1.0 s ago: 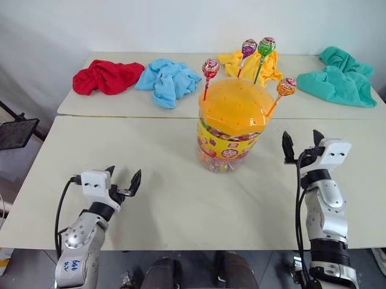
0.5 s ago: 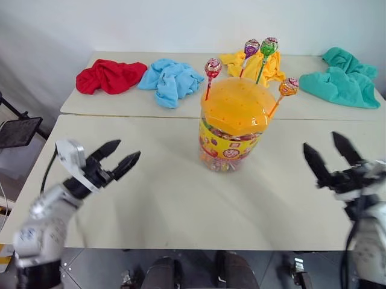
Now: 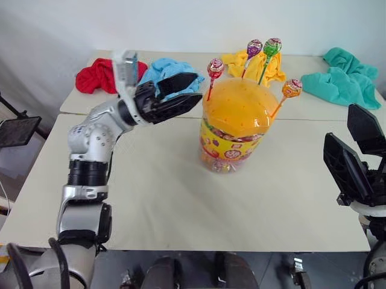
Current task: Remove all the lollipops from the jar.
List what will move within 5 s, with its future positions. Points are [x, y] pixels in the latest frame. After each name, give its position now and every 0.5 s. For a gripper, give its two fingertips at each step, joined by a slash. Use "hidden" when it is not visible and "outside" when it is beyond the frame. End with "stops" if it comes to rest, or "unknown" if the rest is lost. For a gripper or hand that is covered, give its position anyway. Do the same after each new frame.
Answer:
red lollipop: [215, 71] [215, 71] [189, 100] [184, 111] stops
orange lollipop: [289, 92] [292, 92] [284, 91] [289, 91] [292, 92] [292, 92] [292, 91] [292, 90] [299, 98] [321, 147] [332, 182]
left gripper: [198, 75]/[203, 95] [213, 78]/[215, 85] [159, 35]/[161, 36] [136, 85]/[141, 88] [141, 112]/[152, 119] [154, 113]/[164, 126] [152, 104]/[159, 124] [156, 106]/[164, 125] [161, 109]/[168, 130] [174, 123]/[179, 152] [178, 122]/[183, 153]
right gripper: [327, 133]/[352, 104] [324, 128]/[349, 101] [293, 136]/[310, 94] [273, 148]/[284, 108] [276, 151]/[287, 113] [294, 151]/[312, 122] [307, 142]/[328, 125] [290, 119]/[301, 109] [286, 110]/[291, 107] [317, 156]/[320, 154] [326, 170]/[334, 161]

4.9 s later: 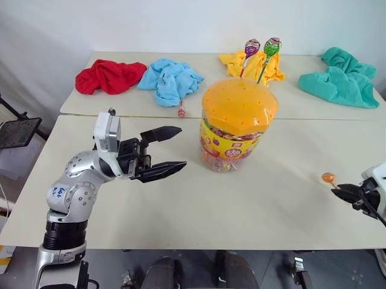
green lollipop: [270, 51] [271, 52] [278, 51] [301, 97] [324, 144] [332, 174] [329, 173] [324, 172] stops
purple lollipop: [250, 51] [252, 52] [257, 51] [255, 51] [253, 51] [257, 51] [260, 51] [257, 50] [291, 89] [325, 128] [353, 163]
left gripper: [182, 129]/[187, 163] [159, 95]/[168, 115] [163, 96]/[173, 114] [172, 110]/[180, 135] [182, 124]/[188, 155] [181, 123]/[188, 152] [172, 104]/[182, 126] [164, 90]/[176, 105] [174, 107]/[183, 129] [184, 124]/[190, 154] [192, 138]/[196, 173]
right gripper: [331, 190]/[337, 185] [307, 90]/[324, 68] [246, 76]/[258, 65] [278, 116]/[287, 108] [311, 156]/[316, 152] [310, 162]/[316, 157] [271, 109]/[283, 97] [239, 63]/[255, 52] [278, 100]/[290, 91] [317, 136]/[324, 130] [350, 169]/[353, 166]

